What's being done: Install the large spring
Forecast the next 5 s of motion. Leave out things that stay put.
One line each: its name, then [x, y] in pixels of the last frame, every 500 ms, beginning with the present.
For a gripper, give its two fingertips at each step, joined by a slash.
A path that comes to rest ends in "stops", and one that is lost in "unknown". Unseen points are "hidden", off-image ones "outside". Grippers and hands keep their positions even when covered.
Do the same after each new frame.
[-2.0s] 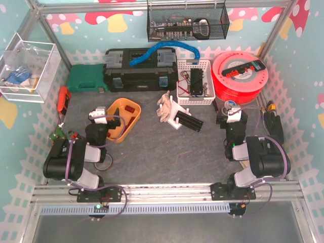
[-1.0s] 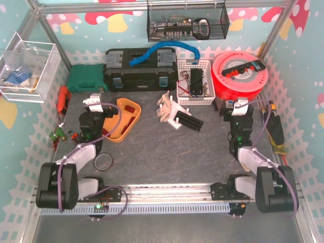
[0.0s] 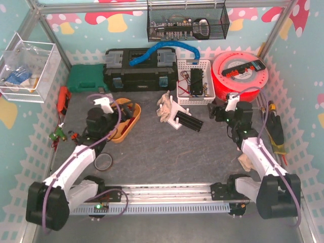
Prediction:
black aluminium profile: [189, 121] [189, 121] [189, 121] [189, 121] [189, 121] [190, 119] [195, 113] [218, 126] [227, 133] stops
robot's left gripper: [122, 105]/[134, 102] [149, 112]/[164, 116] [133, 115]/[151, 118] [128, 112]/[146, 114] [128, 112]/[146, 114] [128, 112]/[146, 114] [128, 112]/[146, 114] [128, 112]/[146, 114] [128, 112]/[146, 114] [129, 113]/[147, 115] [144, 115]/[156, 118]
robot's right gripper: [208, 104]/[224, 104] [190, 119]/[204, 111] [185, 122]/[195, 110] [186, 128]/[195, 115] [186, 127]/[193, 117] [187, 125]/[192, 116] [190, 117]/[199, 111] [209, 124]/[220, 128] [223, 129]/[232, 136] [224, 123]/[237, 132] [198, 114]/[214, 116]

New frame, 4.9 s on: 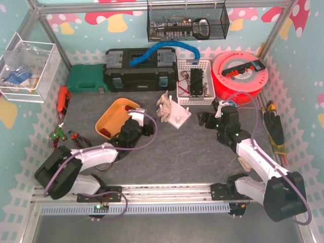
beige work glove: [165, 107] [165, 107] [165, 107] [165, 107] [165, 104] [182, 102] [210, 105] [210, 123] [208, 128] stops
robot's left gripper: [143, 115]/[156, 118] [159, 116]/[167, 118] [162, 118]/[169, 120] [164, 119]/[167, 120] [166, 113]/[167, 113] [178, 94]/[179, 94] [210, 97]/[210, 98] [209, 105]/[219, 109] [170, 91]/[184, 92] [123, 103]/[129, 99] [119, 111]/[122, 106]
robot's right gripper: [199, 113]/[215, 116] [199, 119]/[215, 119] [197, 119]/[213, 118] [198, 119]/[214, 118] [199, 119]/[215, 118] [211, 116]/[228, 120] [225, 116]/[242, 126] [223, 116]/[240, 125] [209, 118]/[226, 121] [201, 121]/[218, 122] [193, 122]/[210, 120]

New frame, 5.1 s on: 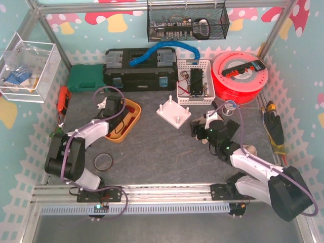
large red spring: [130, 109] [130, 109] hidden hidden hidden hidden hidden hidden hidden [147, 118] [153, 126]
robot's left gripper: [121, 112]/[125, 107] [125, 112]/[129, 107] [128, 112]/[131, 107] [126, 113]/[131, 107] [126, 112]/[130, 106] [124, 114]/[129, 107] [125, 112]/[128, 108] [120, 110]/[123, 106] [130, 103]/[135, 102] [146, 120]/[151, 123] [152, 126]/[157, 130]
robot's right gripper: [191, 123]/[207, 120] [190, 122]/[207, 120] [190, 122]/[207, 119] [190, 122]/[207, 119] [190, 122]/[208, 119] [191, 122]/[208, 119] [191, 121]/[208, 119] [192, 120]/[209, 118] [188, 117]/[205, 113] [170, 114]/[180, 109] [150, 124]/[158, 117]

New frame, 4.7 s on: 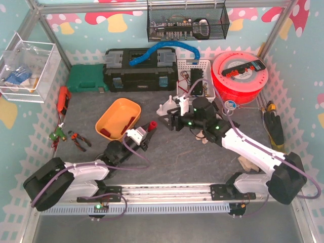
large red spring: [152, 126] [153, 127] [156, 126] [158, 124] hidden hidden hidden hidden hidden [186, 110] [186, 110]
robot's left gripper: [151, 124]/[156, 128] [152, 125]/[157, 130] [152, 125]/[157, 130] [145, 119]/[160, 131] [140, 117]/[157, 127] [139, 117]/[156, 126] [139, 117]/[156, 126] [139, 117]/[156, 126] [139, 116]/[156, 126] [120, 98]/[139, 97] [104, 118]/[115, 108]
robot's right gripper: [159, 118]/[167, 112] [149, 127]/[157, 121] [151, 128]/[154, 125] [165, 110]/[170, 107] [187, 99]/[192, 98] [187, 102]/[192, 101] [185, 104]/[190, 102] [184, 106]/[189, 105] [182, 104]/[191, 102] [183, 110]/[199, 107] [184, 117]/[199, 115]

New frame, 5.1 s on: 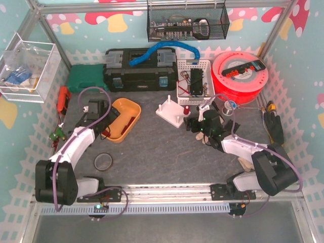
large red spring: [105, 133] [105, 133] [105, 133] [105, 133] [105, 133] [105, 133] [106, 132] hidden hidden hidden [143, 102]
robot's left gripper: [105, 121]/[116, 110] [104, 116]/[116, 103] [113, 114]/[122, 109] [107, 125]/[115, 118] [106, 135]/[113, 127] [108, 136]/[115, 129] [109, 134]/[114, 129] [108, 135]/[113, 129] [108, 130]/[111, 126] [110, 121]/[114, 118] [141, 107]/[145, 107]
robot's right gripper: [184, 118]/[199, 116] [186, 116]/[201, 114] [186, 111]/[203, 109] [189, 117]/[206, 115] [192, 113]/[209, 111] [192, 114]/[209, 112] [193, 115]/[210, 113] [194, 115]/[212, 113] [194, 116]/[211, 114] [190, 104]/[207, 102] [171, 86]/[184, 83]

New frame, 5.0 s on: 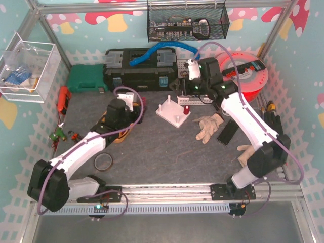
large red spring: [143, 102] [155, 98] [159, 99] [160, 98] [160, 93] hidden hidden hidden [169, 99] stops
robot's left gripper: [141, 107]/[146, 107] [154, 101]/[159, 104] [157, 102]/[161, 105] [158, 101]/[162, 105] [150, 94]/[162, 104] [128, 97]/[146, 99] [116, 102]/[133, 99] [115, 103]/[132, 100] [115, 104]/[133, 100] [114, 105]/[131, 100] [110, 112]/[121, 109]
robot's right gripper: [171, 86]/[184, 82] [153, 86]/[162, 84] [153, 97]/[159, 94] [156, 96]/[159, 94] [156, 91]/[160, 90] [164, 80]/[168, 78] [164, 84]/[168, 83] [165, 91]/[170, 90] [165, 92]/[170, 91] [166, 92]/[173, 90] [173, 78]/[185, 75]

